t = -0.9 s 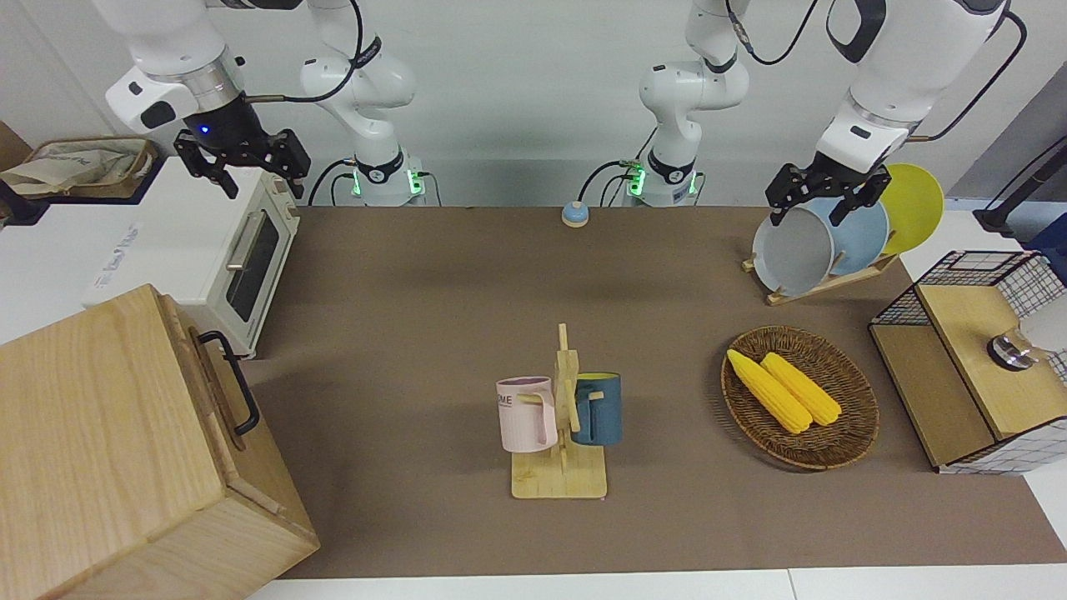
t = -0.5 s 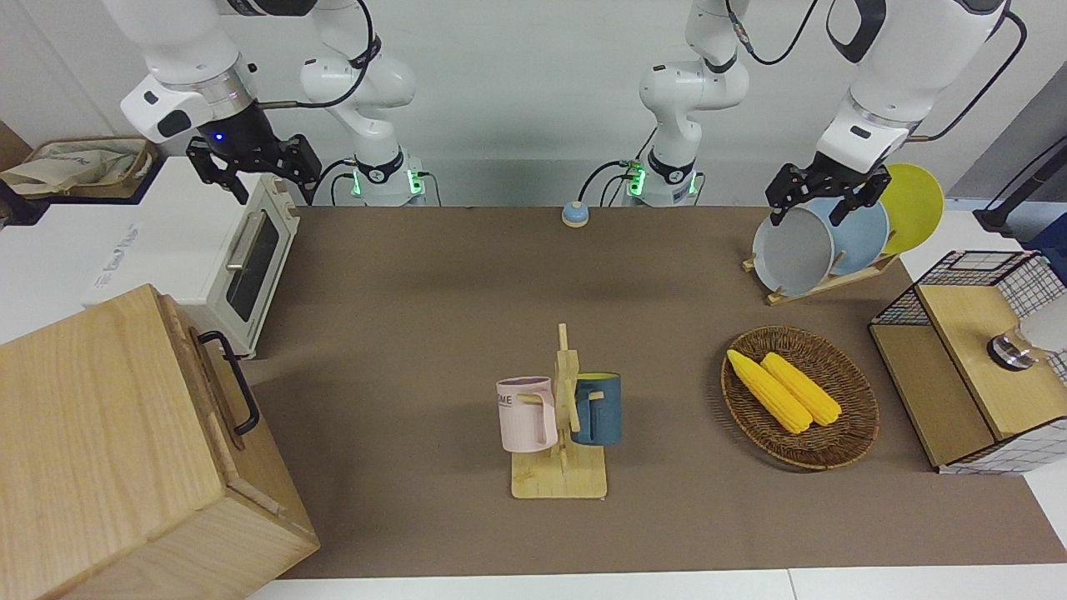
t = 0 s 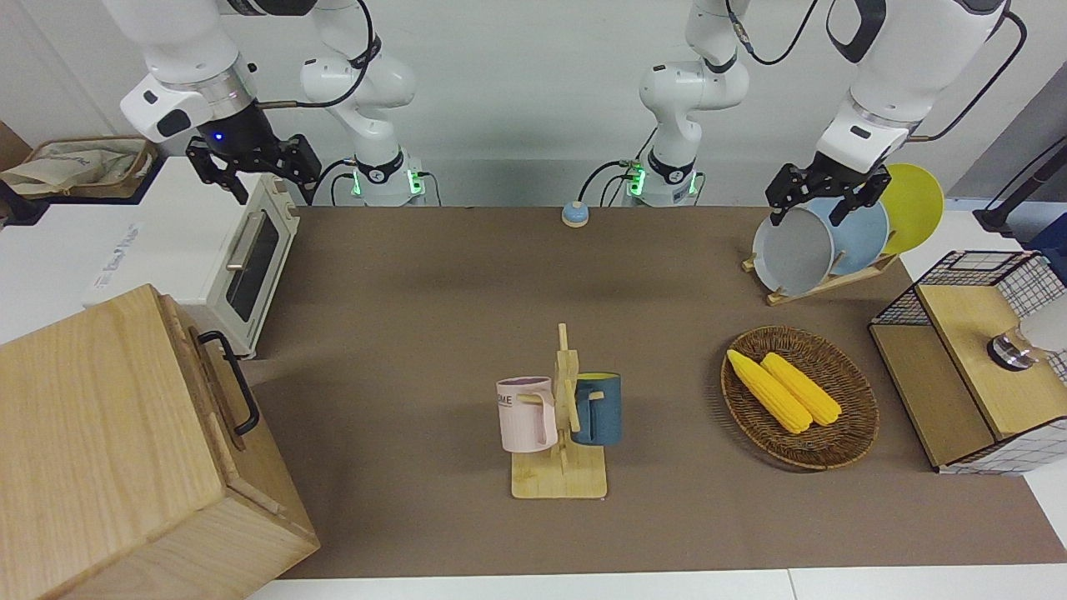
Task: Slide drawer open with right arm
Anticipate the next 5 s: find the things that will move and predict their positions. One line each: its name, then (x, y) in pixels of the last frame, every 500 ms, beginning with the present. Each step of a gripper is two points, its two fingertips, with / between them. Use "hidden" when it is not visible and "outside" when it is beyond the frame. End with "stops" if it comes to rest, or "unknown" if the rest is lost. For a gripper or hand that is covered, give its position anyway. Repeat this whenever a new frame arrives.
wooden drawer with black handle: (137, 442) (137, 442) (137, 442) (137, 442) (137, 442) (137, 442) (137, 442) (137, 442) (137, 442) (150, 435) (203, 408)
robot's right gripper: (249, 201)/(310, 200) (245, 203)/(306, 202) (242, 203)/(310, 210) (250, 220)/(317, 239) (251, 268)/(308, 293) (263, 328)/(302, 353) (242, 364)/(274, 388) (212, 376)/(244, 400) (221, 396)/(228, 401) (234, 391)/(239, 396) (292, 362)/(296, 367)

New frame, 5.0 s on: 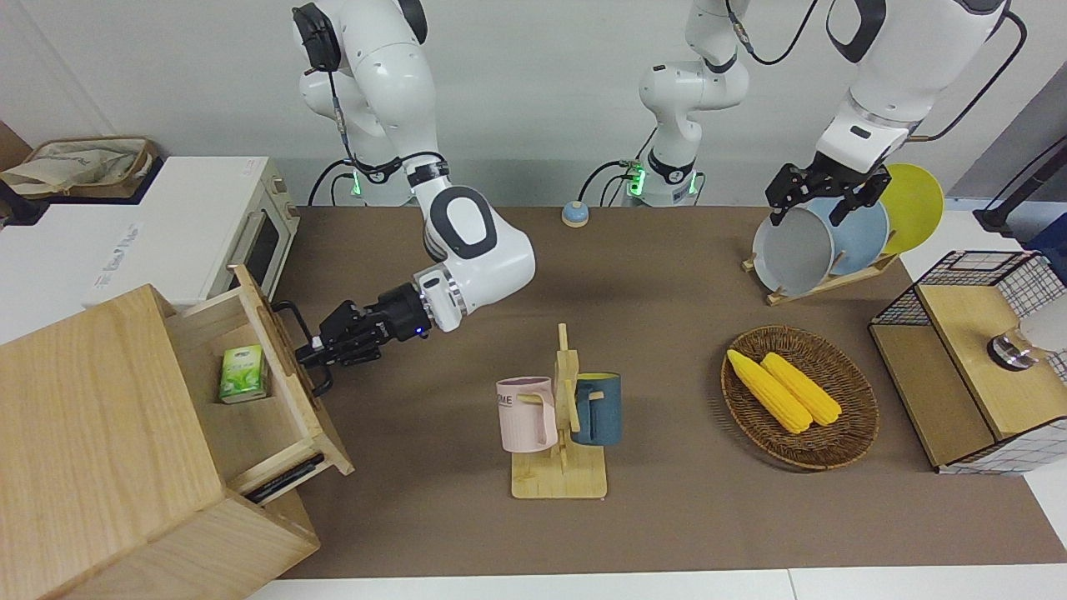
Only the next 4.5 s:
wooden drawer with black handle: (203, 408) (250, 386) (285, 370) (299, 364) stops
small green box: (243, 373) (293, 350) (330, 333) (344, 327) stops
robot's right gripper: (292, 362)/(296, 367) (347, 337)/(351, 342) (394, 315)/(397, 321) (401, 312)/(404, 318) (415, 306)/(424, 324) (419, 298)/(432, 326) (428, 293)/(448, 321) (461, 266)/(496, 290) (422, 224)/(480, 238) (309, 209)/(377, 208)

